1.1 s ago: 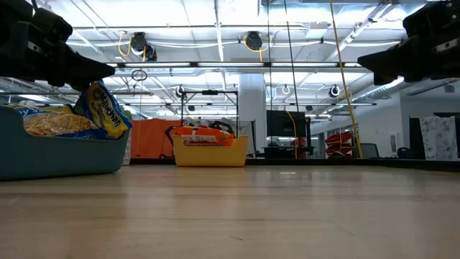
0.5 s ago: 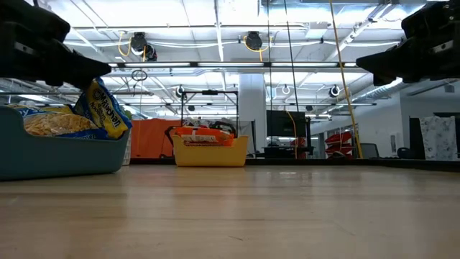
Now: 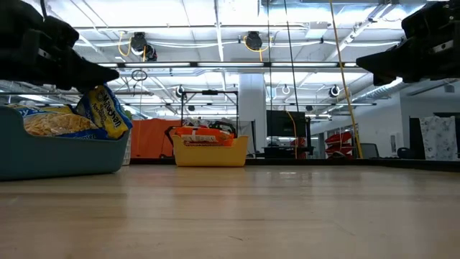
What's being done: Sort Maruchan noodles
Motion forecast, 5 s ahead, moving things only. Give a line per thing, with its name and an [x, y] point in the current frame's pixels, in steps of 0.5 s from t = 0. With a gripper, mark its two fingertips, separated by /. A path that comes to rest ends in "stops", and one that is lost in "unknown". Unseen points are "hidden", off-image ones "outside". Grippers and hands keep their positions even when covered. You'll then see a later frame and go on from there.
robot's left gripper: [118, 74]/[117, 73] [113, 67]/[111, 65] [110, 60]/[107, 59] stops

